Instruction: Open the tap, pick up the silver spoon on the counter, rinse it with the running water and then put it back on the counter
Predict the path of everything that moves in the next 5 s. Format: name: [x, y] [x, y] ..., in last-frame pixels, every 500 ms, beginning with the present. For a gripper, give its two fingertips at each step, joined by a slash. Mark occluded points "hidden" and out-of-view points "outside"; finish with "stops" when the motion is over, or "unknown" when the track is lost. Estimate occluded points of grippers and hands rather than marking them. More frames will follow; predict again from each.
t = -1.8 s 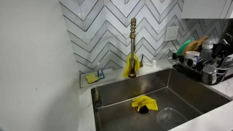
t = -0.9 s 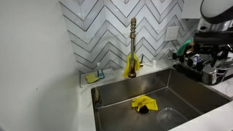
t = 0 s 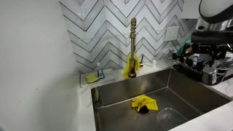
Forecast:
gripper: [209, 65]/[187, 63] [206, 61]/[186, 57] [191, 54]/[176, 48] [191, 53]/[177, 47] [185, 51]/[171, 46] [185, 50]/[171, 46] [185, 50]/[171, 46] [185, 50]/[171, 46] [185, 48]/[172, 47] [183, 45]/[170, 45] [172, 44]/[161, 43]

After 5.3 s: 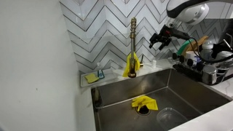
gripper: [160, 50]/[150, 48] [156, 54]/[148, 53] [155, 55]/[147, 54] [152, 56]/[145, 55] [151, 55]/[143, 55] [150, 57]/[143, 57] [154, 58]/[146, 58] [153, 58]/[145, 59] [152, 58]/[144, 58] stops

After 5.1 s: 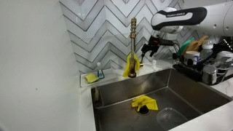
gripper: [151, 57]/[143, 57] [151, 57]/[143, 57] [152, 57]/[144, 57] [152, 57]/[145, 57] [152, 57]/[145, 58] [153, 56]/[145, 57] [153, 53]/[145, 53] [162, 53]/[153, 52] [182, 56]/[169, 55] [189, 58]/[175, 58] [198, 59]/[181, 58]

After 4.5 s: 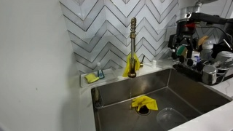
gripper: [189, 58]/[175, 58] [199, 59]/[182, 58] outside/[210, 63] outside/[212, 64] outside outside outside outside outside outside outside

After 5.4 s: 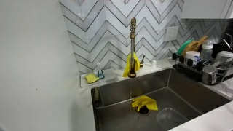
silver spoon: hidden hidden hidden hidden hidden [221, 75] [202, 78] [179, 80] [172, 79] [164, 79] [151, 80]
gripper: outside outside outside outside [232, 78]/[230, 77] [228, 75]/[226, 74] [209, 78]/[207, 77] [178, 80]/[176, 79] [175, 79]/[174, 79] [169, 78]/[168, 77] [152, 80]/[151, 80]

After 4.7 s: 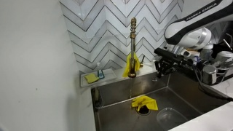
silver spoon: [158, 79] [147, 81] [146, 80] [139, 82] [135, 83] [136, 83] [136, 83] [138, 84] [143, 84] [153, 81] [165, 76]
gripper: [160, 78]/[159, 77] [148, 81]/[148, 80] [147, 80]/[146, 79] [140, 81]/[139, 81] [136, 83]/[135, 82] [137, 83]/[136, 82] [137, 83]/[136, 82] [138, 83]/[137, 83] [145, 84]/[144, 83] [157, 80]/[156, 80] [171, 71]/[170, 71]

